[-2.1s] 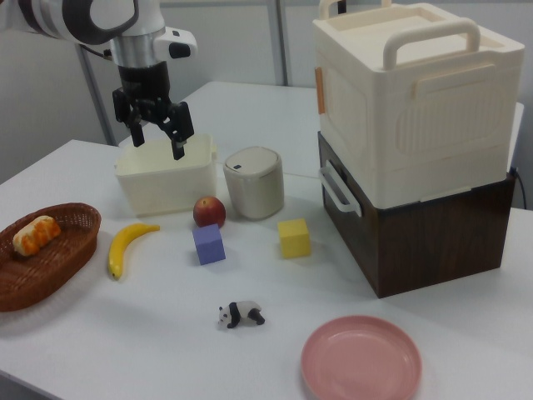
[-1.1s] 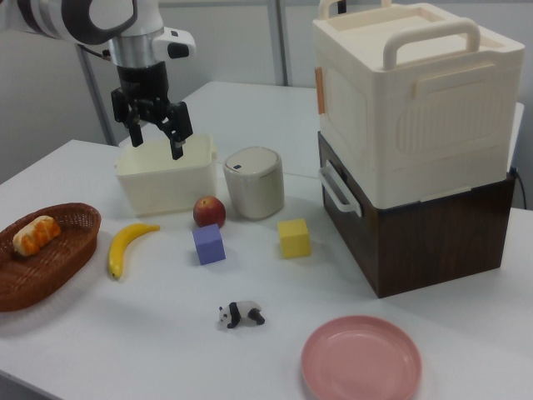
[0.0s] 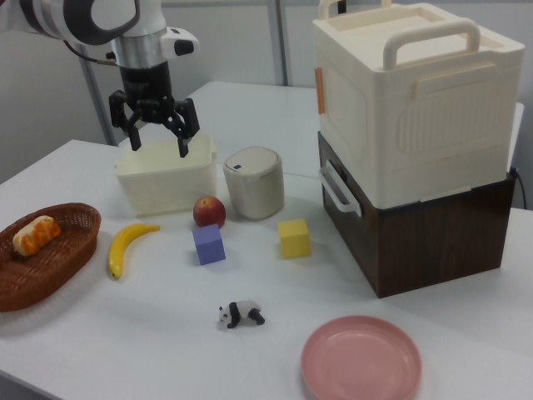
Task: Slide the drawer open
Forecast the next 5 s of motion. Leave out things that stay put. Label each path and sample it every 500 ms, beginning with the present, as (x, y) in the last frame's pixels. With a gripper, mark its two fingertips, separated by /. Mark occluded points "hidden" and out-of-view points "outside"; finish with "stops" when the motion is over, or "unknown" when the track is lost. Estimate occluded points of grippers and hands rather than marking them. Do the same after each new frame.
gripper: (185, 156)/(141, 151) (230, 147)/(185, 149) (262, 161)/(219, 166) (290, 167)/(248, 172) (309, 171)/(268, 177) (321, 173)/(282, 181) (330, 178)/(291, 186) (332, 182)/(293, 190) (334, 183)/(295, 192) (337, 185)/(298, 198) (339, 184)/(300, 197)

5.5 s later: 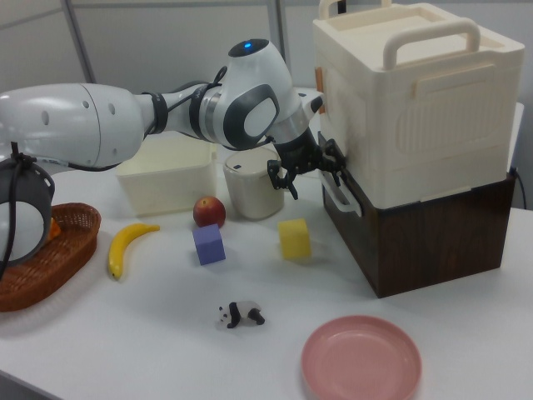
gripper: (339, 184)/(300, 197) (339, 187)/(300, 200) (339, 189)/(303, 201) (338, 191)/(307, 201) (337, 192)/(309, 201) (337, 191)/(310, 200) (336, 191)/(313, 199) (338, 190)/(316, 198) (335, 192)/(323, 196) stops

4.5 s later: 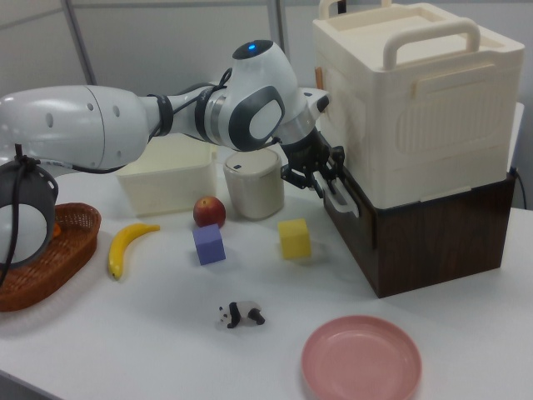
wooden drawer with white handle: (382, 190) (382, 190) (381, 190) (381, 190) (378, 191) (369, 193) (361, 195) (354, 196) (348, 197) (336, 199) (324, 202)
gripper: (335, 192)/(324, 196) (333, 193)/(326, 195) (333, 193)/(326, 195) (333, 193)/(326, 195) (327, 193)/(321, 196) (321, 195)/(314, 197) (311, 196)/(305, 199) (306, 197)/(299, 199) (299, 198)/(294, 200) (288, 199)/(282, 201) (274, 202)/(269, 203)

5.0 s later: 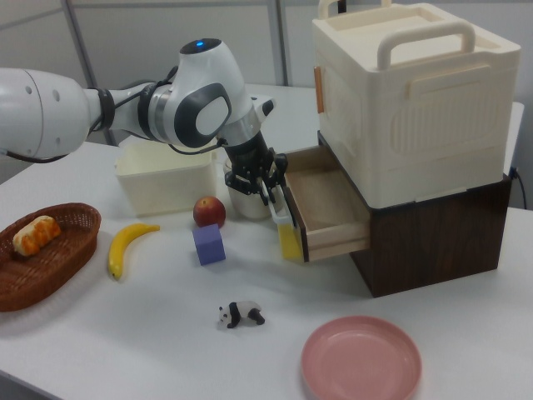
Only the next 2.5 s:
gripper: (274, 201)/(269, 203) (272, 202)/(266, 204) (274, 194)/(257, 200) (233, 186)/(202, 188) (189, 175)/(153, 168) (191, 174)/(159, 163)

